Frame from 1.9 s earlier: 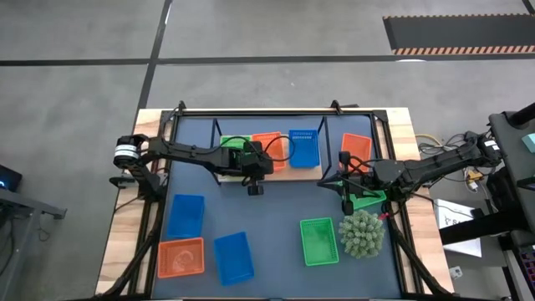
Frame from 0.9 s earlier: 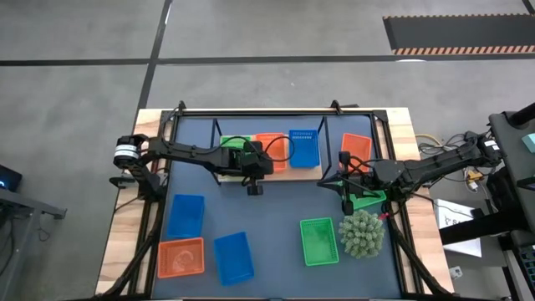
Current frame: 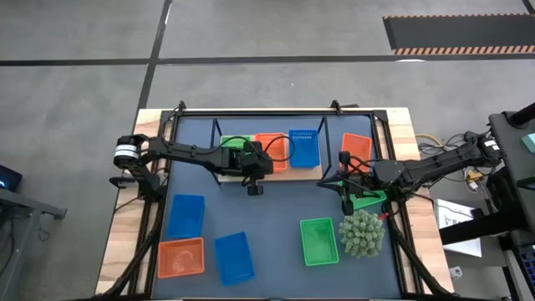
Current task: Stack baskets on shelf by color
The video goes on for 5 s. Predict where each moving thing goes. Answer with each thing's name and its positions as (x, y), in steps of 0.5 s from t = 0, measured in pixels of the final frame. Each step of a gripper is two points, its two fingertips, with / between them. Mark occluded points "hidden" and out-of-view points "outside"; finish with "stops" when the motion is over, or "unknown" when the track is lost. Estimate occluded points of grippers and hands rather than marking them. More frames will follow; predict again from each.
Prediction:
robot's left gripper: (266, 169)/(266, 169) (266, 169)/(266, 170) (267, 166)/(267, 171) (268, 164)/(268, 170) (271, 195)/(271, 201) (270, 206)/(268, 211) (256, 196)/(255, 202) (245, 191)/(244, 197) stops
robot's right gripper: (317, 184)/(317, 184) (317, 184)/(317, 184) (317, 184)/(317, 184) (317, 184)/(317, 184) (317, 185)/(317, 185) (306, 188)/(306, 188) (292, 170)/(292, 170) (284, 163)/(284, 163) (284, 162)/(284, 162) (286, 163)/(286, 163) (289, 165)/(289, 165)

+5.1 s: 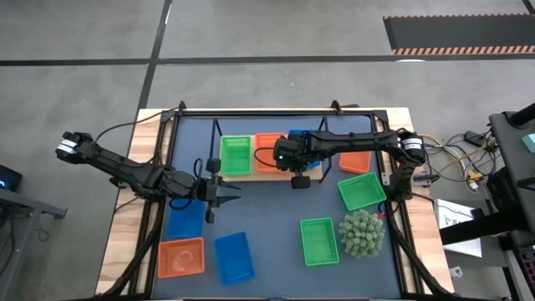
robot's left gripper: (241, 190)/(240, 196) (241, 190)/(241, 196) (241, 190)/(241, 196) (241, 190)/(241, 196) (242, 189)/(242, 195) (254, 203)/(254, 208) (262, 242)/(263, 248) (253, 271)/(255, 277) (242, 274)/(243, 279) (237, 274)/(239, 284) (237, 274)/(238, 283)
robot's right gripper: (291, 165)/(291, 165) (295, 158)/(295, 158) (299, 165)/(299, 165) (299, 165)/(299, 165) (297, 189)/(297, 189) (310, 205)/(310, 205) (305, 185)/(305, 185) (313, 181)/(313, 181) stops

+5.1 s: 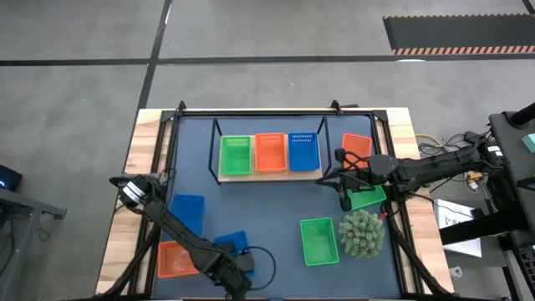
blue plastic basket: (234, 258) (239, 260) (267, 211) (295, 161) (302, 140) (302, 144) (302, 145) (302, 146) (302, 150) stops
robot's left gripper: (237, 275)/(238, 282) (244, 278)/(244, 278) (269, 248)/(269, 248) (290, 181)/(290, 181) (300, 159)/(300, 159) (302, 161)/(302, 161) (302, 162)/(302, 162) (302, 163)/(302, 163) (303, 161)/(303, 165) (303, 182)/(303, 188) (270, 218)/(270, 224)
robot's right gripper: (314, 182)/(314, 182) (314, 182)/(314, 182) (317, 184)/(317, 184) (327, 181)/(327, 181) (332, 179)/(332, 179) stops

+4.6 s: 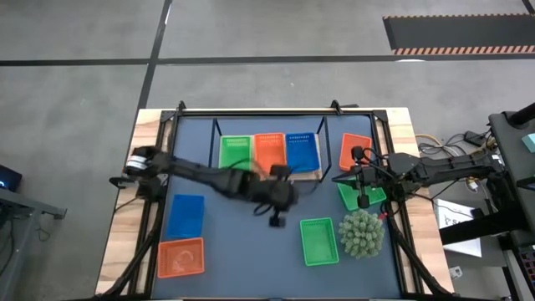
orange plastic basket: (181, 258) (181, 258) (181, 258) (181, 258) (181, 258) (181, 258) (181, 256) (181, 247) (194, 250) (197, 251) (201, 255)
blue plastic basket: (186, 216) (186, 216) (186, 216) (186, 216) (186, 216) (186, 216) (186, 214) (191, 205) stops
robot's left gripper: (298, 195)/(297, 201) (261, 218)/(262, 224) (229, 236)/(231, 240) (201, 250)/(206, 253) (201, 251)/(206, 253) (199, 252)/(204, 254) (200, 252)/(205, 254) (203, 253)/(203, 253) (211, 261)/(212, 261) (212, 259)/(218, 263) (218, 264)/(218, 265)

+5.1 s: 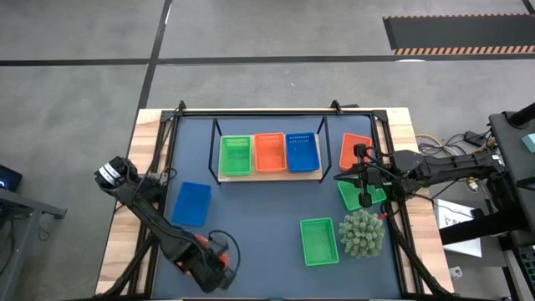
orange plastic basket: (202, 256) (255, 218) (263, 145) (266, 149) (267, 150) stops
robot's left gripper: (221, 271)/(222, 271) (255, 235)/(255, 236) (265, 161)/(265, 161) (267, 161)/(267, 161) (269, 160)/(270, 165) (279, 153)/(279, 156) (283, 167)/(283, 167) (284, 164)/(284, 165) (281, 182)/(281, 182) (282, 172)/(282, 173) (281, 173)/(281, 174)

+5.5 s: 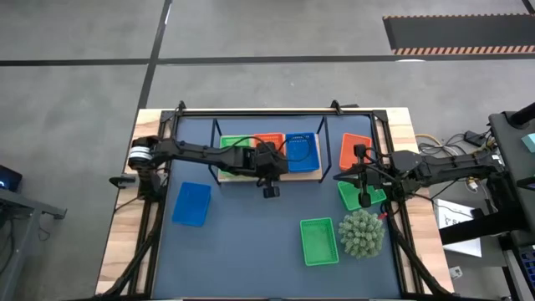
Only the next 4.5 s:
green plastic basket: (319, 242) (319, 242) (319, 242) (319, 242) (319, 242) (319, 242) (300, 226) (275, 206) (247, 156) (237, 147)
robot's left gripper: (281, 172)/(281, 172) (292, 215)/(291, 215) (278, 221)/(277, 221) (270, 216)/(270, 216) (269, 215)/(269, 216) (263, 209)/(263, 210) (240, 196)/(240, 196) (228, 190)/(228, 190) (222, 185)/(222, 185) (222, 185)/(222, 186)
robot's right gripper: (333, 178)/(333, 178) (334, 185)/(334, 185) (326, 215)/(326, 215) (332, 241)/(332, 241) (329, 258)/(328, 255) (322, 271)/(320, 260) (316, 266)/(316, 266) (273, 230)/(273, 230) (241, 177)/(241, 177) (232, 164)/(232, 164)

